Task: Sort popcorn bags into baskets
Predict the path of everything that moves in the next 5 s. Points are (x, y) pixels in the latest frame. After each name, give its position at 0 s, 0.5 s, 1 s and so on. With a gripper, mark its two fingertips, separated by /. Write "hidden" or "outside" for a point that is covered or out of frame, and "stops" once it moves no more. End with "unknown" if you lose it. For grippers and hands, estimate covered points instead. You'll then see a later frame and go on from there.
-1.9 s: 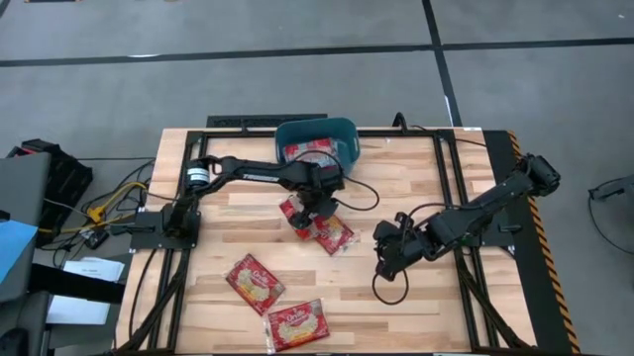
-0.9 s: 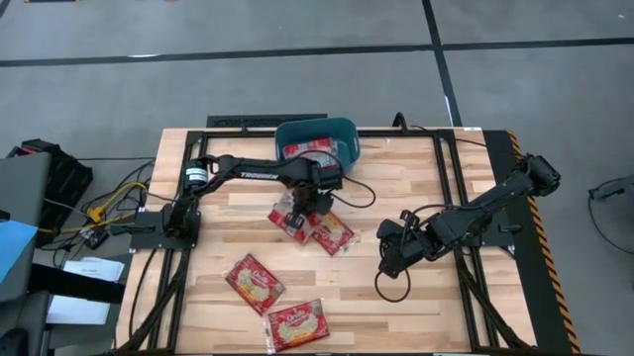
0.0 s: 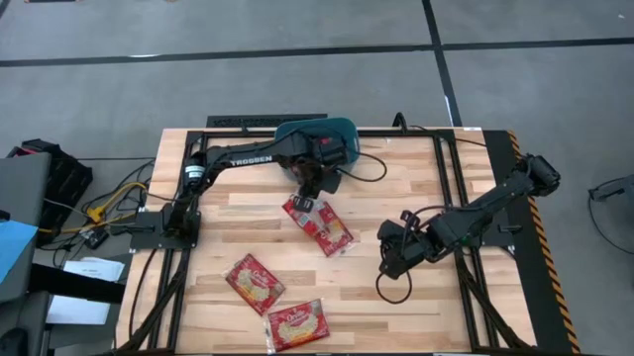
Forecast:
red popcorn bag: (308, 214) (307, 213) (308, 213) (308, 213) (312, 212) (319, 212) (322, 217) (320, 214) (317, 190) (308, 154) (305, 130)
red popcorn bag: (331, 232) (331, 232) (331, 232) (331, 232) (332, 233) (335, 237) (340, 240) stops
robot's left gripper: (316, 192)/(314, 195) (283, 185)/(287, 197) (293, 182)/(299, 196) (283, 182)/(293, 194) (291, 194)/(299, 206) (292, 201)/(297, 207) (299, 217)/(299, 217) (304, 205)/(304, 205) (308, 179)/(308, 179) (305, 141)/(305, 141) (311, 120)/(311, 120)
robot's right gripper: (380, 248)/(382, 242) (385, 252)/(389, 245) (389, 248)/(394, 241) (388, 247)/(393, 239) (388, 247)/(393, 239) (389, 247)/(393, 240) (389, 247)/(393, 240) (391, 245)/(395, 238) (392, 244)/(396, 237) (393, 242)/(398, 236) (395, 240)/(399, 233)

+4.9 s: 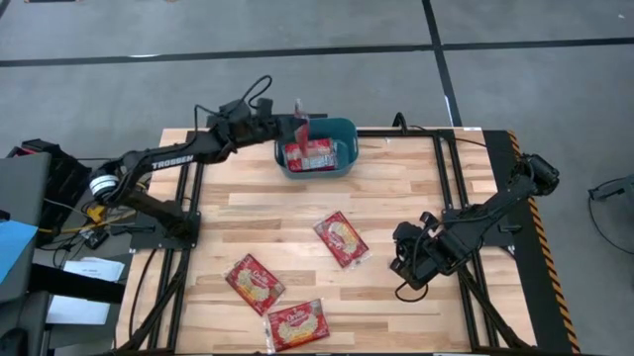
red popcorn bag: (301, 130) (320, 133) (314, 143) (310, 151) stops
robot's left gripper: (306, 119)/(306, 119) (317, 124)/(317, 124) (292, 141)/(292, 141) (286, 144)/(291, 145) (311, 158)/(314, 161) (308, 165)/(308, 165) (306, 151)/(306, 151) (321, 169)/(321, 169) (317, 167)/(317, 167) (324, 150)/(324, 150) (305, 174)/(306, 181)
robot's right gripper: (395, 241)/(399, 234) (395, 237)/(399, 231) (395, 237)/(399, 231) (394, 235)/(398, 229) (394, 235)/(398, 228) (394, 235)/(398, 229) (393, 232)/(398, 226) (393, 231)/(397, 225) (393, 230)/(398, 224) (392, 231)/(396, 225) (364, 235)/(367, 229)

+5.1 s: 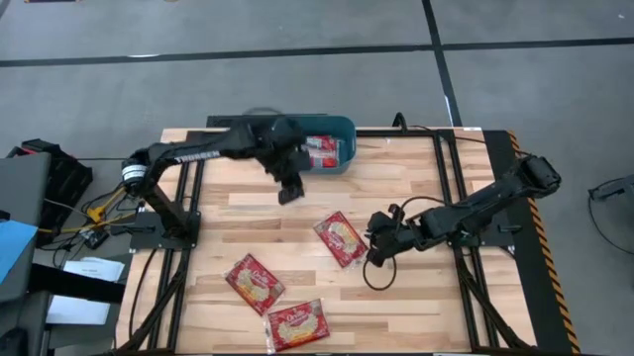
red popcorn bag: (342, 239) (342, 239) (342, 239) (340, 239) (339, 239) (345, 231) (350, 191) (323, 148) (313, 142) stops
robot's left gripper: (304, 184)/(305, 193) (313, 196)/(318, 205) (317, 215)/(321, 224) (319, 224)/(322, 232) (324, 229)/(326, 233) (326, 232)/(326, 232) (341, 183)/(341, 183) (306, 131)/(306, 131) (293, 134)/(293, 134) (286, 140)/(294, 140) (255, 177)/(263, 185)
robot's right gripper: (364, 236)/(366, 231) (365, 235)/(366, 232) (358, 244)/(359, 243) (353, 237)/(354, 236) (352, 236)/(353, 235) (353, 235)/(353, 234) (375, 209)/(375, 208) (378, 199)/(378, 199) (375, 199)/(377, 197) (375, 200)/(377, 198) (372, 208)/(373, 206)

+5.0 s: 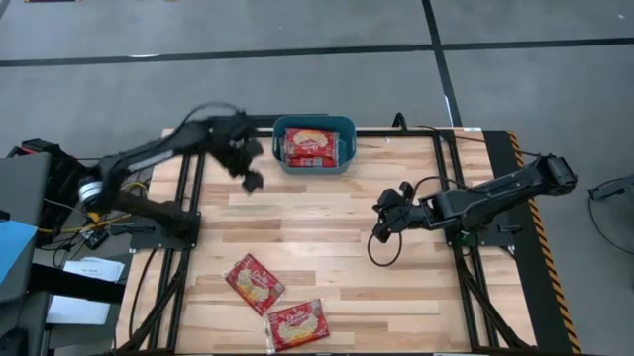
red popcorn bag: (255, 284) (255, 284) (257, 285) (260, 287) (272, 274) (286, 236) (289, 199) (293, 161) (306, 163) (315, 187) (315, 195)
robot's left gripper: (255, 177)/(263, 185) (235, 239)/(243, 249) (233, 254)/(240, 264) (240, 265)/(248, 275) (254, 260)/(254, 260) (272, 222)/(272, 222) (280, 184)/(281, 184) (285, 142)/(285, 142) (320, 106)/(320, 106) (291, 146)/(291, 146) (283, 191)/(288, 195)
robot's right gripper: (372, 208)/(373, 206) (362, 221)/(363, 219) (357, 232)/(358, 230) (357, 232)/(357, 231) (357, 231)/(357, 230) (357, 230)/(358, 228) (357, 227)/(357, 226) (356, 222)/(357, 221) (356, 221)/(357, 220) (352, 218)/(353, 216) (346, 202)/(354, 195)

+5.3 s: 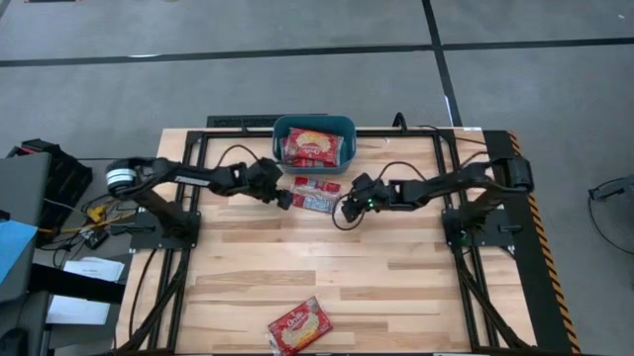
red popcorn bag: (315, 195) (313, 198) (311, 201) (310, 183) (309, 151) (310, 141) (312, 147) (313, 152) stops
robot's left gripper: (284, 195)/(294, 200) (297, 199)/(306, 202) (303, 208)/(303, 208) (307, 166)/(307, 166) (303, 140)/(304, 140) (302, 140)/(307, 138) (293, 133)/(299, 129) (277, 138)/(283, 137) (255, 194)/(262, 201) (251, 239)/(258, 246) (256, 252)/(264, 259)
robot's right gripper: (342, 202)/(350, 196) (327, 208)/(334, 202) (329, 213)/(334, 208) (344, 187)/(349, 182) (342, 172)/(347, 167) (335, 154)/(339, 149) (333, 157)/(337, 152) (325, 183)/(328, 177) (325, 244)/(323, 237) (308, 308)/(305, 301) (318, 322)/(316, 314)

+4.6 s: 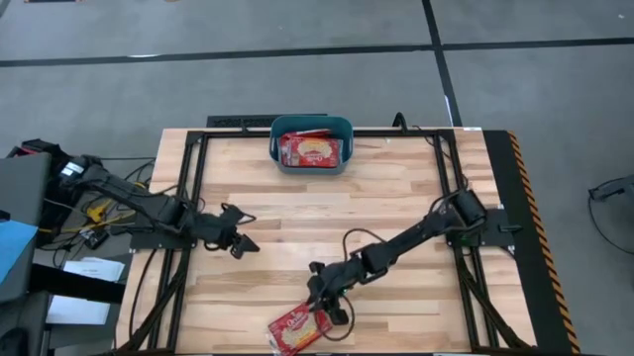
red popcorn bag: (299, 327) (296, 321) (292, 288) (288, 255) (290, 241) (303, 220) (308, 167) (306, 144) (305, 146) (304, 153) (306, 155)
robot's left gripper: (253, 242)/(260, 249) (258, 254)/(266, 261) (258, 254)/(268, 262) (255, 242)/(268, 246) (272, 248)/(279, 250) (296, 236)/(297, 236) (297, 160)/(298, 161) (294, 137)/(295, 138) (292, 137)/(293, 142) (290, 117)/(297, 131) (283, 97)/(291, 110)
robot's right gripper: (310, 314)/(307, 306) (316, 314)/(315, 306) (302, 254)/(304, 248) (299, 239)/(302, 233) (299, 236)/(303, 230) (327, 198)/(329, 191) (364, 144)/(366, 137) (361, 136)/(363, 130) (353, 128)/(356, 122) (353, 122)/(356, 116) (399, 99)/(405, 92)

